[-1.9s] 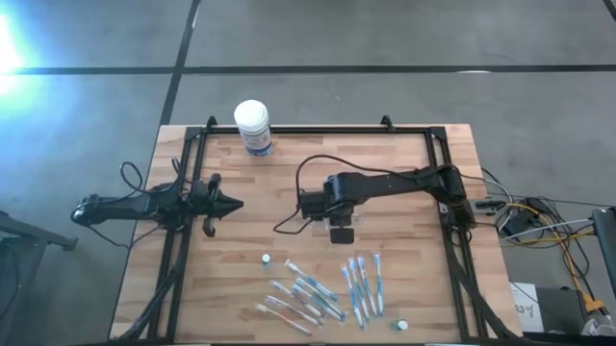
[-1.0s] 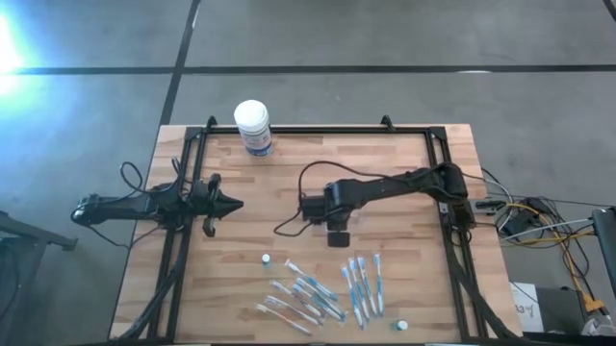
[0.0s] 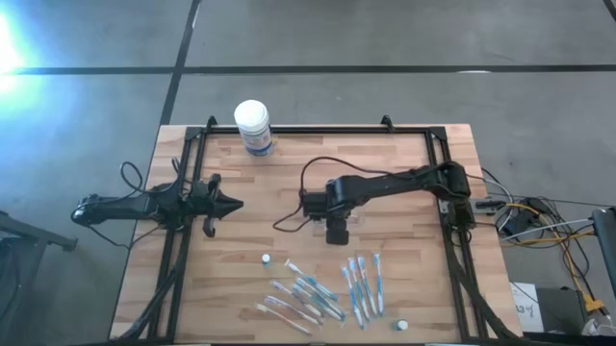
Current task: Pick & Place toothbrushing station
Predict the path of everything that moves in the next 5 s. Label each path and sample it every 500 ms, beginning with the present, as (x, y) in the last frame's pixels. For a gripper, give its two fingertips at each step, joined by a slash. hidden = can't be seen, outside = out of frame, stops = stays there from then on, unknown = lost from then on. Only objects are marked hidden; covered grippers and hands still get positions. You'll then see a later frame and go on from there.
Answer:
robot's left gripper: (243, 204)/(242, 206) (243, 204)/(242, 206) (243, 206)/(243, 208) (243, 207)/(242, 209) (243, 207)/(242, 209) (242, 199)/(242, 201) (237, 192)/(237, 192) (258, 187)/(258, 187) (265, 220)/(265, 221) (257, 241)/(261, 247) (256, 245)/(265, 255)
robot's right gripper: (333, 222)/(333, 214) (327, 220)/(326, 211) (379, 198)/(379, 194) (399, 197)/(399, 197) (409, 196)/(408, 196) (402, 200)/(402, 200) stops

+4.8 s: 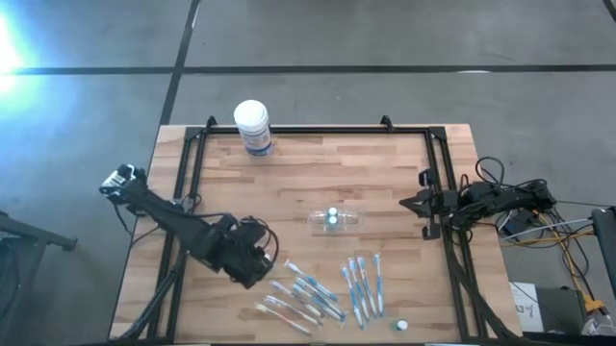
teal toothpaste tube with white cap: (266, 260) hidden hidden hidden hidden hidden hidden hidden hidden hidden (261, 237)
robot's left gripper: (257, 242)/(264, 251) (256, 250)/(267, 260) (263, 254)/(273, 265) (264, 253)/(274, 264) (266, 254)/(275, 265) (266, 255)/(275, 265) (263, 255)/(272, 266) (264, 256)/(272, 266) (267, 258)/(271, 264) (269, 256)/(272, 261) (258, 230)/(259, 237)

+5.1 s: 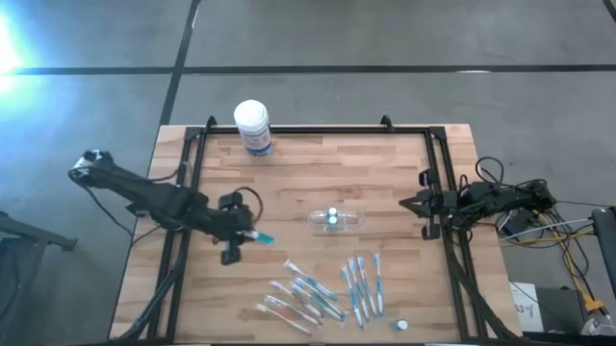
teal toothpaste tube with white cap: (261, 237) (257, 236) (258, 225) (279, 208) (299, 203) hidden hidden hidden hidden hidden hidden
robot's left gripper: (255, 232)/(255, 239) (245, 232)/(244, 237) (246, 223)/(246, 228) (271, 204)/(273, 210) (309, 190)/(311, 197) (333, 197)/(335, 203) (333, 198)/(336, 203) (335, 200)/(338, 205) (332, 203)/(335, 207) stops

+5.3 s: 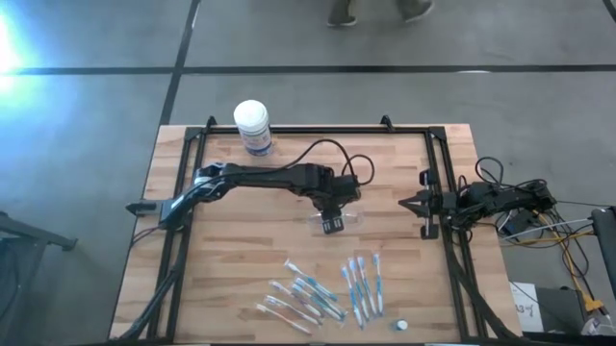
robot's left gripper: (333, 207)/(334, 213) (336, 207)/(337, 213) (338, 205)/(340, 213) (342, 200)/(344, 211) (323, 205)/(323, 220) (257, 199)/(257, 200) (247, 211)/(247, 211) stops
robot's right gripper: (399, 203)/(399, 203) (398, 203)/(398, 203) (398, 203)/(398, 203) (398, 203)/(398, 203) (398, 204)/(398, 204) (397, 205)/(397, 205) (389, 191)/(389, 191) (369, 202)/(369, 202) (344, 204)/(342, 193) (337, 212)/(336, 201) (340, 217)/(339, 207)

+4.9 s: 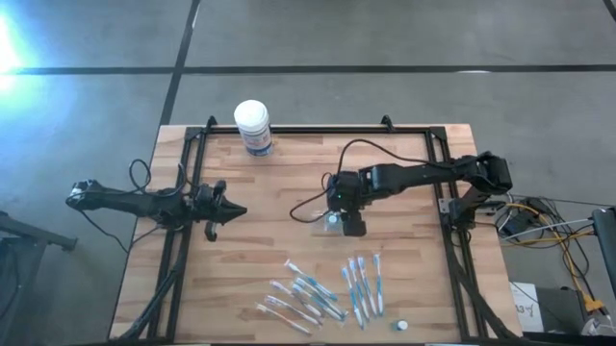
robot's right gripper: (339, 218)/(338, 208) (338, 216)/(338, 206) (337, 217)/(337, 209) (340, 215)/(339, 210) (338, 213)/(337, 208) (336, 211)/(334, 205) (332, 210)/(331, 201) (338, 202)/(337, 193) (376, 212)/(376, 204) (393, 246)/(391, 236) (420, 237)/(418, 229)

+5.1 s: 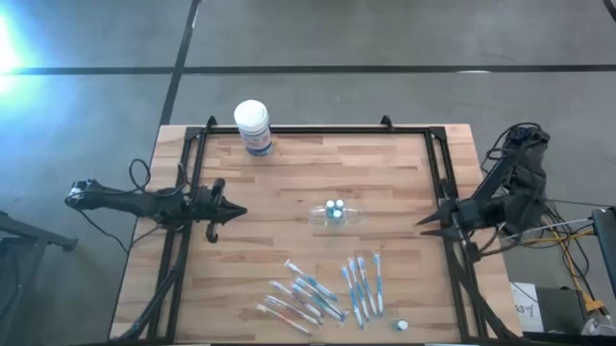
robot's right gripper: (422, 236)/(420, 229) (407, 249)/(405, 246) (401, 284)/(399, 280) (400, 321)/(392, 307) (409, 332)/(400, 318) (411, 333)/(401, 320) (409, 335)/(399, 322) (408, 335)/(398, 322) (407, 333)/(398, 320) (405, 331)/(399, 322) (404, 326)/(400, 321)

